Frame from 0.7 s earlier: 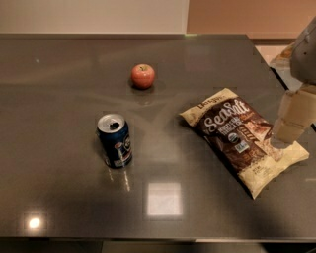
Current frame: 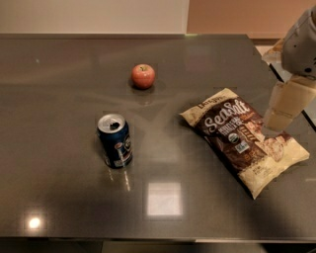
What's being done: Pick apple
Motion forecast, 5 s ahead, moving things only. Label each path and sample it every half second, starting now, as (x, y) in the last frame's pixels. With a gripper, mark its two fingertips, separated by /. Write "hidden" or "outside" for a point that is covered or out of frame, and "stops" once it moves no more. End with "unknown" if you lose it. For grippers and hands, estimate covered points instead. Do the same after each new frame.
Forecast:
robot gripper: (268, 133)/(264, 58) (246, 112)/(248, 48) (219, 97)/(228, 43) (193, 89)/(208, 42) (172, 86)/(191, 42) (158, 90)/(180, 48) (146, 92)/(170, 52) (136, 92)/(161, 55) (129, 92)/(154, 57) (132, 87)/(142, 69) (135, 80)/(140, 66)

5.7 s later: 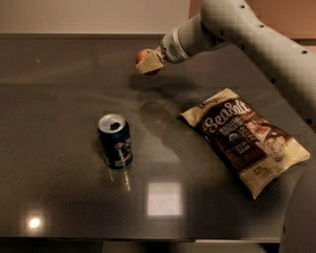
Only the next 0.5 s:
red apple: (149, 62) (151, 49)
robot gripper: (139, 70)/(143, 57) (141, 57)/(145, 44)

